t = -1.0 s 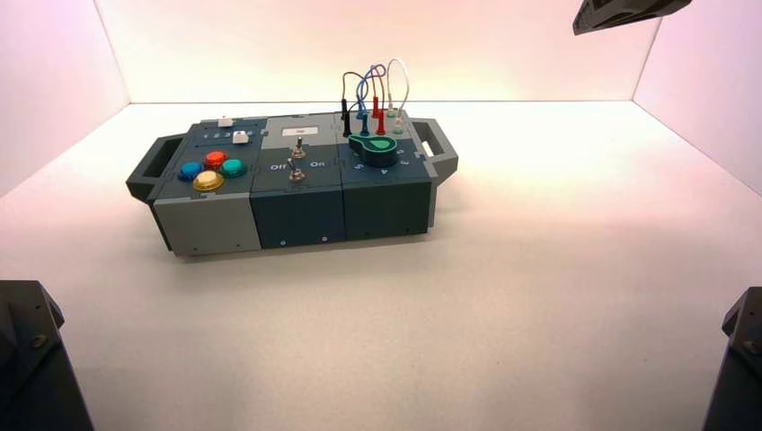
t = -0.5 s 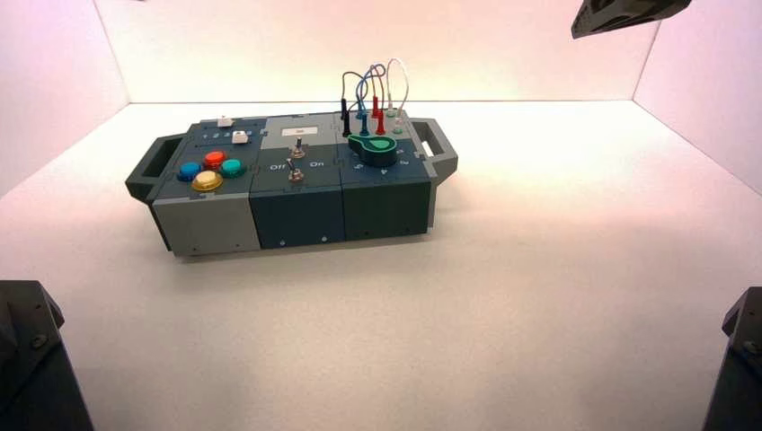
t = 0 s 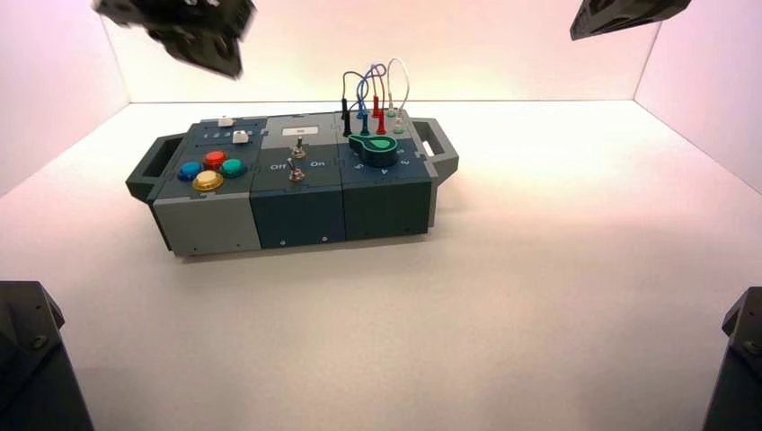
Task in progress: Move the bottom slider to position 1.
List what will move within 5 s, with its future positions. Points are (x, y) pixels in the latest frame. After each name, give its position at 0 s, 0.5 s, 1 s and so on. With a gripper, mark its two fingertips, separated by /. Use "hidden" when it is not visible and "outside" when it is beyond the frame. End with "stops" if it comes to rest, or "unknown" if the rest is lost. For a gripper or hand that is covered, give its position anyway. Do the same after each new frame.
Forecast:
white slider knob: (240, 137) (240, 137) (240, 137) (240, 137) (240, 137) (239, 137) (238, 137) (230, 137) (219, 138) (210, 138) (203, 139)
robot's left gripper: (232, 66)/(232, 66) (272, 101)/(272, 101) (266, 118)/(266, 118) (259, 128)/(259, 128) (249, 128)/(249, 128) (245, 131)/(245, 131) (249, 125)/(249, 125) (244, 126)/(244, 126) (232, 132)/(232, 132) (219, 134)/(219, 134) (210, 137)/(210, 137)

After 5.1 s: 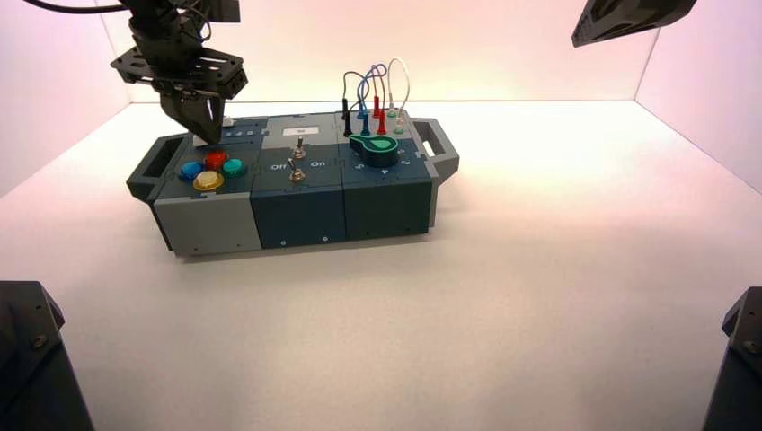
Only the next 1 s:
robot's left gripper: (210, 136)/(210, 136) (226, 84)/(226, 84) outside
robot's right gripper: (600, 34)/(600, 34) (600, 35)/(601, 35) (646, 12)/(646, 12)

